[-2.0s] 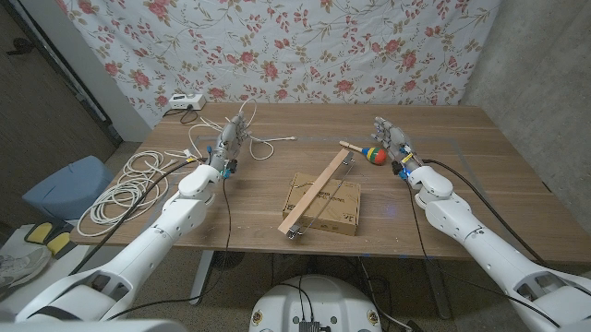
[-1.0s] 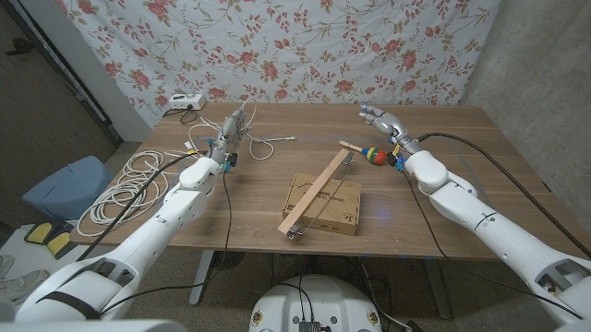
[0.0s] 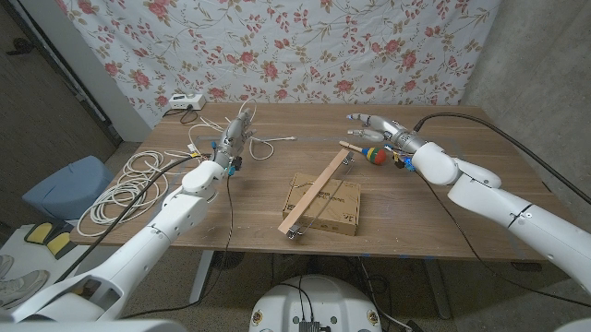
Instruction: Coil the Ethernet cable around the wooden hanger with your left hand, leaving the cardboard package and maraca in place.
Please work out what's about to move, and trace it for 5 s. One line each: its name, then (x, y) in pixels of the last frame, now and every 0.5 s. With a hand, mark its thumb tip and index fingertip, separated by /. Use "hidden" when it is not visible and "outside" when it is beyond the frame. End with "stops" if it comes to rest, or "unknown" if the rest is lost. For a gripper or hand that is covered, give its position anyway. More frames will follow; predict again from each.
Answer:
wooden clip hanger: (317, 193) (317, 193) (317, 193) (317, 193) (319, 193) (324, 193) (330, 193) (315, 169) (313, 156) (317, 142) (325, 127)
right hand: (348, 132)/(347, 116) (349, 142)/(341, 125) (347, 153)/(335, 134) (344, 164)/(329, 143) (346, 170)/(328, 150) (348, 173)/(333, 157) (351, 176)/(338, 165) (345, 167)/(341, 155) (341, 155)/(340, 142) (344, 147)/(347, 133) (350, 139)/(357, 125)

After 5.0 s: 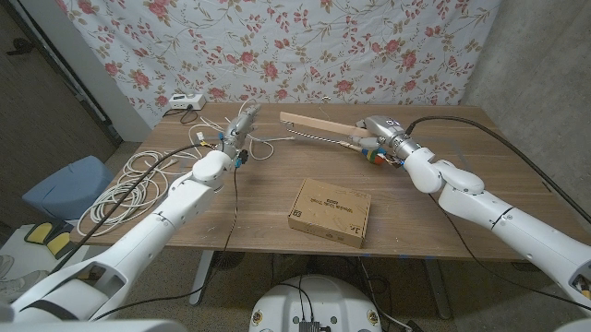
wooden clip hanger: (325, 127) (331, 123) (332, 120) (332, 118) (335, 118) (337, 118) stops
left hand: (259, 124)/(260, 106) (260, 109)/(247, 101) (256, 113)/(246, 99) (255, 116)/(249, 95) (263, 119)/(262, 94) (271, 121)/(275, 92) (279, 123)/(289, 97) (285, 131)/(296, 105) (291, 138)/(300, 112) (292, 142)/(301, 116) (293, 144)/(301, 120)
right hand: (350, 139)/(357, 125) (354, 137)/(363, 123) (356, 135)/(365, 121) (356, 134)/(365, 120) (358, 134)/(368, 121) (360, 135)/(371, 122) stops

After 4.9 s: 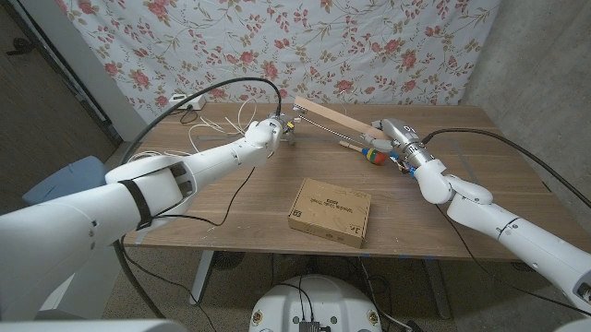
wooden clip hanger: (340, 121) (339, 121) (338, 121) (337, 121) (338, 121) (339, 121) (340, 119) (344, 116) (349, 110) (351, 107) (345, 113)
left hand: (293, 144)/(301, 119) (293, 145)/(299, 124) (291, 143)/(297, 128) (291, 141)/(295, 133) (292, 140)/(296, 136) (293, 139)/(298, 138) (293, 133)/(298, 132) (296, 121)/(300, 119) (291, 115)/(295, 113) (285, 106)/(288, 104) (283, 85)/(286, 82)
right hand: (362, 137)/(372, 124) (361, 137)/(371, 124) (360, 137)/(370, 124) (359, 136)/(370, 124) (359, 136)/(369, 124) (361, 136)/(372, 124) (362, 136)/(372, 123) (364, 133)/(375, 122) (367, 130)/(380, 120) (369, 129)/(383, 119) (365, 135)/(379, 125)

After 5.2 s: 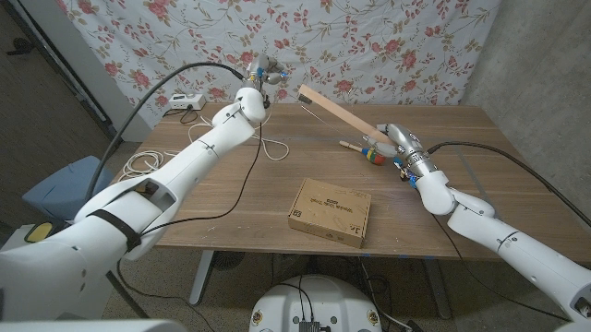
wooden clip hanger: (343, 116) (335, 120) (329, 120) (326, 117) (325, 116) (330, 111) (337, 101) (349, 90) (361, 79) (374, 72) (391, 67)
white Ethernet cable: (156, 174) (158, 173) (161, 172) (165, 171) (167, 171) (167, 170) (168, 169) (169, 169) (172, 168) (175, 168) (177, 167)
left hand: (283, 77)/(285, 73) (293, 60)/(296, 56) (313, 51)/(314, 47) (336, 43)/(337, 38) (347, 36)/(348, 30) (349, 34)/(349, 29) (351, 36)/(350, 30) (345, 54)/(344, 48) (336, 76)/(336, 69) (325, 91)/(325, 84) (307, 98)/(307, 91)
right hand: (364, 137)/(377, 127) (357, 141)/(369, 130) (352, 140)/(364, 128) (348, 137)/(360, 126) (346, 136)/(358, 125) (349, 131)/(362, 122) (355, 124)/(370, 116) (363, 114)/(379, 107) (373, 105)/(390, 102) (383, 99)/(403, 99) (395, 97)/(414, 95)

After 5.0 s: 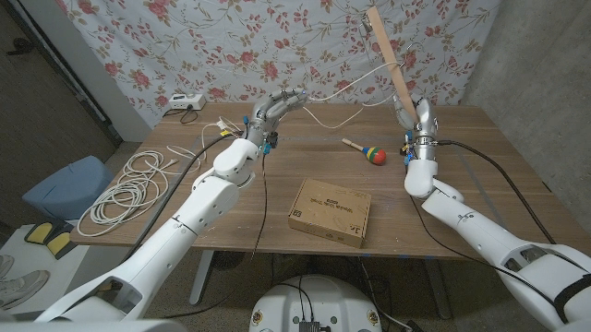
wooden clip hanger: (391, 67) (392, 65) (376, 65) (344, 75) (317, 94) (303, 113) (309, 106) (315, 104) (307, 113) (294, 126) (283, 137)
left hand: (307, 98)/(307, 91) (289, 100)/(286, 93) (278, 98)/(275, 91) (280, 93)/(279, 87) (290, 87)/(288, 81) (301, 80)/(300, 73) (302, 68)/(301, 61) (297, 55)/(296, 48) (296, 41)/(295, 34) (301, 27)/(300, 20) (306, 13)/(305, 7)
right hand: (395, 97)/(414, 95) (397, 97)/(416, 95) (386, 100)/(405, 96) (362, 108)/(380, 100) (344, 121)/(359, 109) (331, 133)/(344, 120) (331, 131)/(343, 123) (333, 131)/(344, 126) (328, 138)/(337, 132) (320, 147)/(326, 139) (313, 155)/(316, 144)

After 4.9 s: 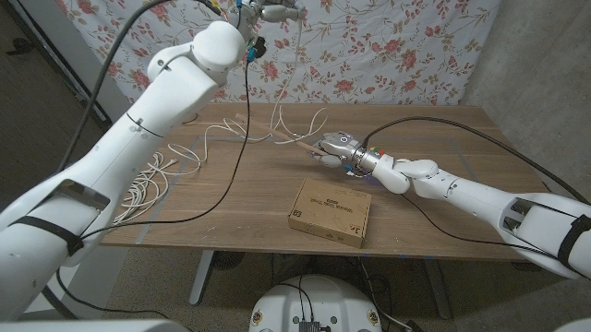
wooden clip hanger: (283, 137) (286, 133) (297, 115) (309, 99) (323, 88) (335, 73) (340, 61) (335, 57) (326, 58) (305, 75) (292, 88)
white Ethernet cable: (172, 168) (173, 167) (176, 166) (178, 164) (181, 162) (183, 162) (184, 161) (184, 161) (183, 161) (181, 163) (179, 164)
left hand: (305, 15)/(304, 8) (314, 7)/(313, 1) (323, 13)/(322, 6) (324, 24)/(323, 16) (315, 49)/(314, 41) (301, 75)/(299, 68) (284, 94)/(282, 87) (274, 95)/(272, 89) (267, 93)/(264, 87) (269, 87)/(265, 80) (273, 82)/(269, 76)
right hand: (313, 155)/(316, 145) (313, 151)/(322, 140) (318, 139)/(330, 129) (325, 128)/(338, 118) (333, 116)/(347, 108) (342, 106)/(357, 100) (345, 99)/(362, 96) (341, 98)/(359, 95) (334, 101)/(353, 97) (323, 115)/(339, 108) (313, 123)/(330, 114)

